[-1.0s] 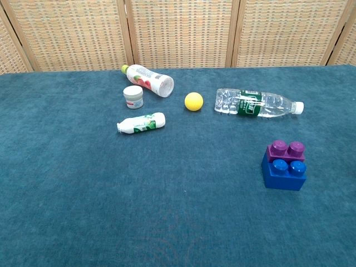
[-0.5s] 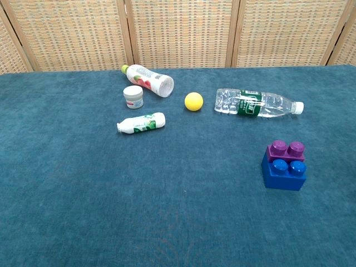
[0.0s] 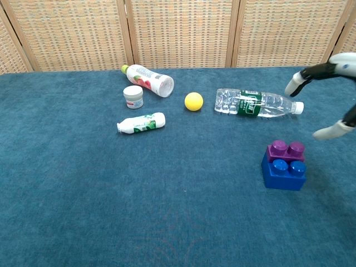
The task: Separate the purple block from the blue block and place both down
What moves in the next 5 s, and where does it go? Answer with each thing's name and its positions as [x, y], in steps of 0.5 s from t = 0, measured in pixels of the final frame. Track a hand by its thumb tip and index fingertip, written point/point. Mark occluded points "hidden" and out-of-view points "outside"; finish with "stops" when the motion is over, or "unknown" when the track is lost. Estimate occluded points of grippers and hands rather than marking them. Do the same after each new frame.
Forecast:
purple block: [285, 153] [285, 153] [285, 153] [281, 147] [270, 132] [225, 90] [178, 71] [161, 69] [159, 71] stops
blue block: [284, 170] [284, 170] [284, 170] [278, 165] [265, 151] [212, 108] [159, 83] [140, 80] [137, 84] [135, 87] [140, 89]
left robot hand: outside outside outside outside outside outside [18, 93]/[45, 33] [68, 97]/[96, 51] [102, 98]/[127, 65] [117, 101]/[133, 68] [131, 103]/[140, 68]
right robot hand: [314, 135]/[287, 93] [284, 150]/[270, 129] [280, 151]/[271, 139] [278, 148]/[270, 135] [268, 133]/[262, 119] [224, 89]/[221, 74] [176, 67]/[178, 55] [158, 65]/[162, 53] [155, 68]/[159, 55] [154, 71]/[157, 58] [154, 69]/[156, 58]

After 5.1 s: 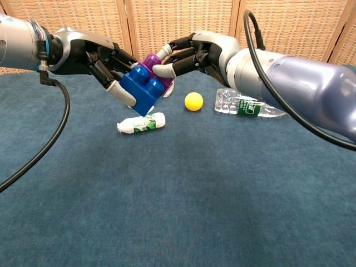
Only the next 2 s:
purple block: [157, 73] [164, 68] [197, 76] [228, 127] [243, 164]
blue block: [141, 90] [133, 94] [83, 103] [47, 125] [44, 157]
left robot hand: [134, 103]/[141, 68] [123, 106]/[131, 73] [71, 114]/[82, 84] [32, 114]/[52, 77] [26, 113]/[53, 65]
right robot hand: [154, 69]/[156, 58] [164, 63]/[167, 53] [196, 72]/[197, 61] [225, 111]/[215, 80] [240, 127]/[215, 70]

